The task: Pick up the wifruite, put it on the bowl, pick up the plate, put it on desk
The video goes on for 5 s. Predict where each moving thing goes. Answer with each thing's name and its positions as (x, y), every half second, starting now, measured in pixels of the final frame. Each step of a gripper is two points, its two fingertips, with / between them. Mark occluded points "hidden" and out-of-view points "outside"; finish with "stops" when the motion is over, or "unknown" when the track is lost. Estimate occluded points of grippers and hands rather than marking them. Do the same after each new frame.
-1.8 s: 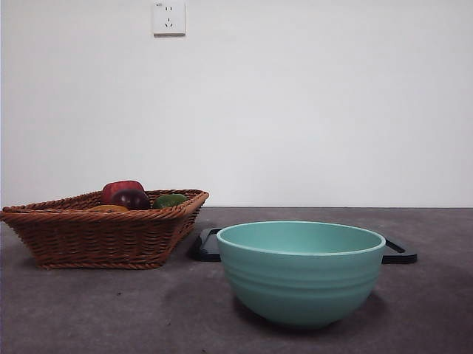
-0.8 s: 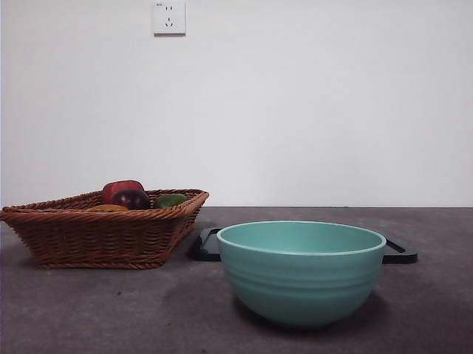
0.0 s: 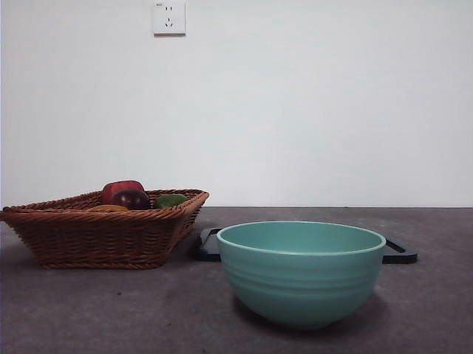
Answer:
orange fruit: (107, 223) (107, 223) (107, 223) (107, 223) (107, 223) (107, 223) (107, 223) (107, 223) (102, 223) (103, 166) (134, 70)
left gripper: outside outside outside outside outside outside (59, 156)/(125, 148) (78, 218)/(141, 223) (79, 236)/(128, 240) (86, 180)/(133, 181) (120, 101)/(174, 88)

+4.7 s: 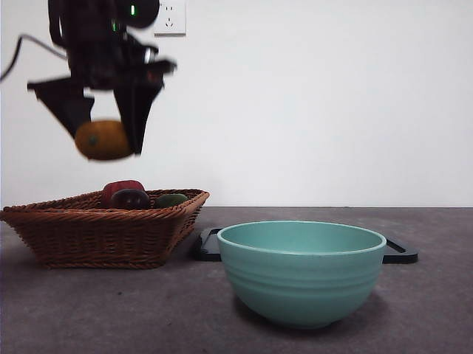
orange fruit: (105, 140) (148, 42) (258, 113) (297, 225) (297, 254) (298, 272) stops
left gripper: (88, 156)/(138, 155) (135, 80)/(192, 62) (237, 149)/(308, 133) (274, 253)/(343, 253) (275, 280)/(339, 286) (250, 256)/(348, 258) (233, 128)/(325, 104) outside outside outside outside

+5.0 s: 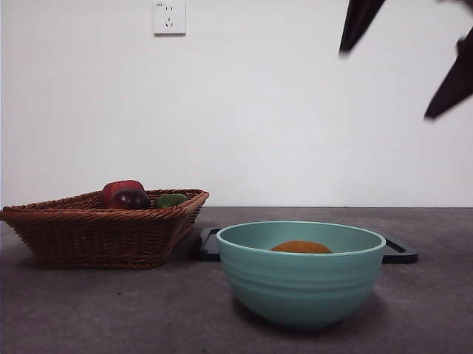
teal bowl: (301, 273) (301, 273) (301, 273) (301, 257) (295, 207) (287, 218) (282, 223) stops
right gripper: (343, 54)/(428, 119) (331, 223)/(424, 239) (352, 268)/(401, 273) (352, 251)/(361, 252) (340, 198)/(347, 200) (326, 214)/(332, 215) (313, 184)/(340, 187) (351, 77)/(413, 84) outside outside outside

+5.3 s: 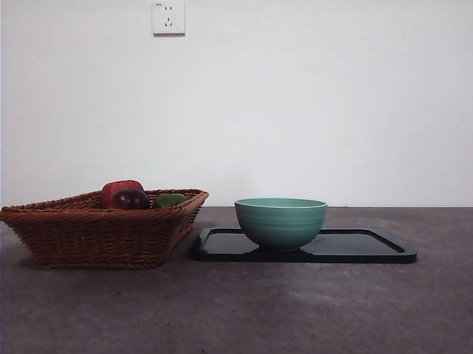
orange fruit: hidden hidden hidden hidden hidden hidden hidden (271, 179) (222, 109) (163, 113) (117, 176)
left gripper: outside (214, 126)/(295, 106) (246, 160)/(315, 153) (261, 197)/(319, 203) (256, 219)/(307, 225) (261, 227)/(298, 233) (265, 228)/(294, 234) (258, 182)/(292, 185) (206, 112)/(246, 112) (147, 117)/(189, 117) (103, 183)/(144, 184)

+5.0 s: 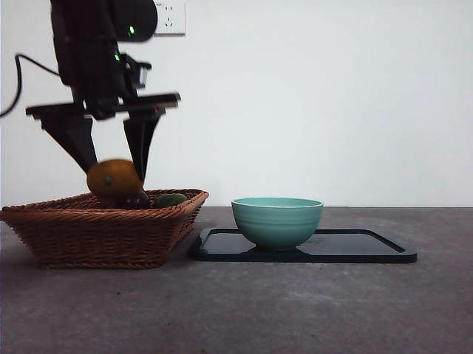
orange fruit: (115, 178) (120, 221) stops
teal bowl: (277, 223) (277, 223) (277, 223) (277, 223) (277, 223) (277, 223) (277, 223) (277, 223) (277, 223) (281, 214) (312, 163)
left gripper: (101, 186)/(142, 187) (98, 228)/(144, 230) (73, 203)/(147, 203) (56, 114)/(130, 104) outside outside outside outside outside outside outside
right gripper: outside outside outside outside outside outside outside (310, 127)/(385, 162) (303, 188)/(351, 206) (312, 210)/(329, 214) (351, 156)/(357, 157)

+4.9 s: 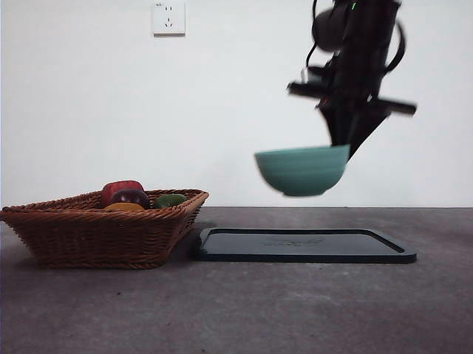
teal bowl: (302, 170) (383, 115) (339, 219) (303, 265) (296, 274) stops
right gripper: (339, 164)/(344, 165) (434, 104)/(442, 106) (391, 216)/(400, 217) (354, 261)/(366, 262) (338, 212)/(383, 219) (333, 120)/(421, 137) outside outside outside outside outside

